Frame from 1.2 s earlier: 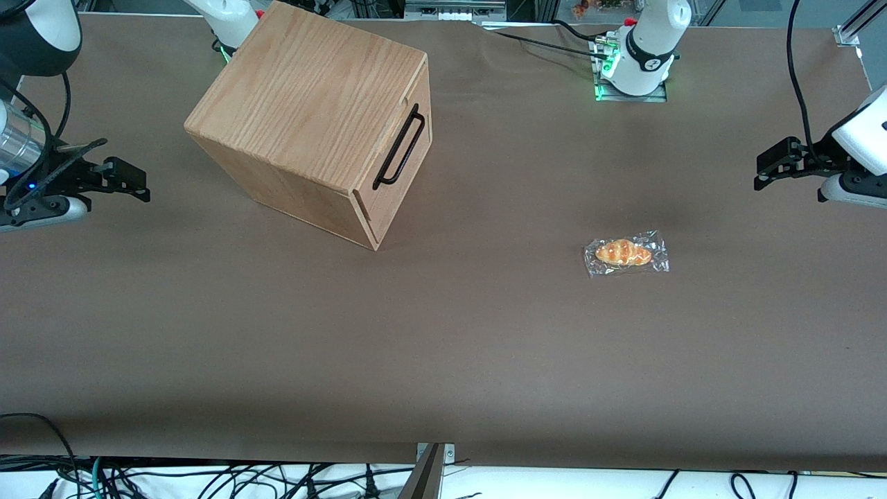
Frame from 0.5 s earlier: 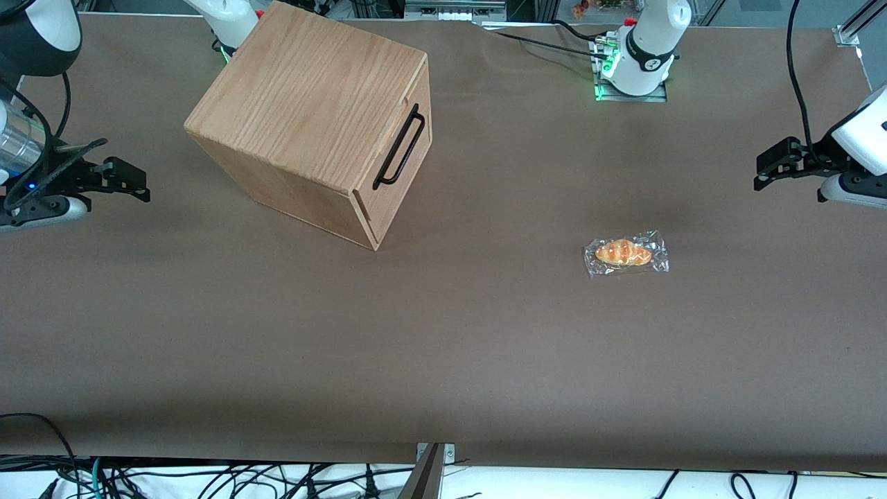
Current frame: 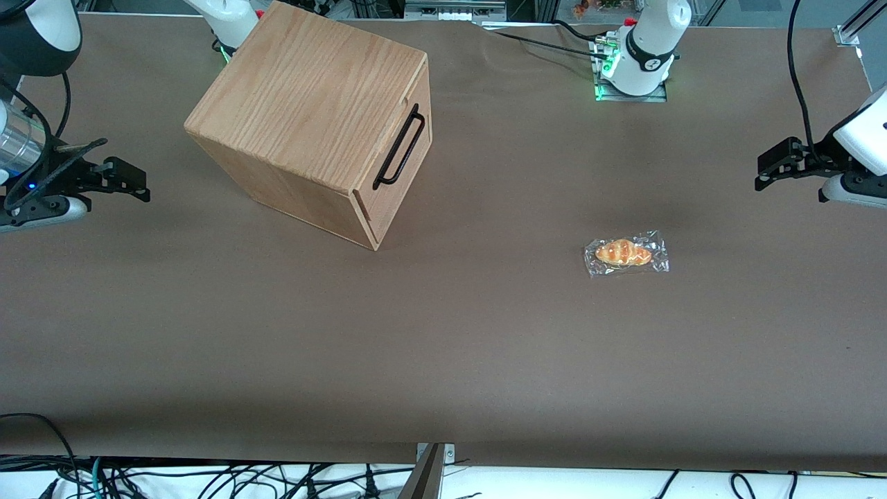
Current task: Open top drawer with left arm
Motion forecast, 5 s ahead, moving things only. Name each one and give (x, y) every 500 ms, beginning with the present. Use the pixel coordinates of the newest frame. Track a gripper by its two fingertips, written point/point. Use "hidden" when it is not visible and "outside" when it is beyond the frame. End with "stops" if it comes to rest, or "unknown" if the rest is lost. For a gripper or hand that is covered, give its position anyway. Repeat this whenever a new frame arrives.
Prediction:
wooden drawer with black handle: (334, 121) (334, 121) (334, 121) (334, 121) (334, 121) (334, 121) (334, 121) (334, 121) (334, 121) (358, 131) (380, 140)
gripper: (759, 186)/(819, 195) (759, 186)/(819, 195) (747, 187)/(803, 197) (661, 191)/(704, 208) (534, 184)/(567, 205) (430, 163)/(469, 179) (395, 158)/(433, 174) (392, 156)/(430, 172) (396, 164)/(433, 180) (416, 186)/(453, 201) (437, 197)/(475, 211)

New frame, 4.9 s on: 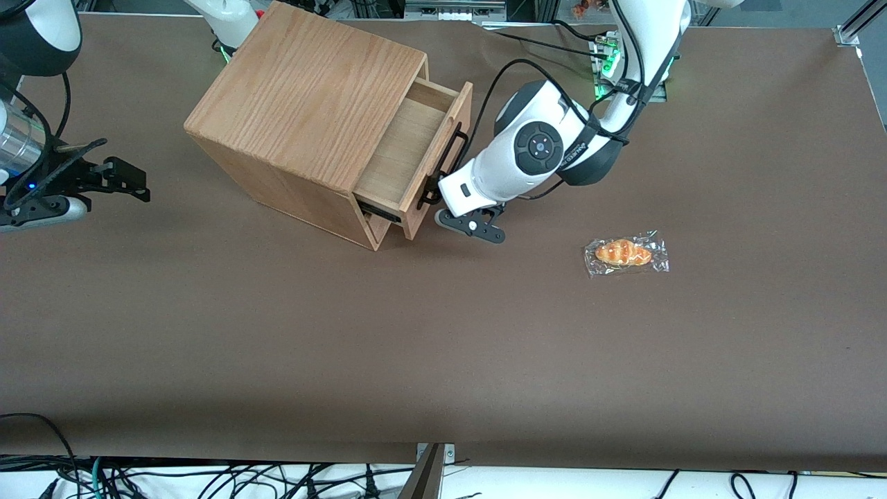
wooden drawer with black handle: (377, 139) (388, 144) (393, 146) (404, 151) stops
gripper: (434, 195)/(472, 210) (445, 201)/(482, 216) (450, 203)/(487, 218) (461, 209)/(499, 223) (462, 209)/(499, 223) (477, 217)/(518, 229) (511, 229)/(554, 237) (607, 259)/(652, 262) (704, 262)/(748, 268) (755, 205)/(807, 209) (757, 178)/(813, 183)

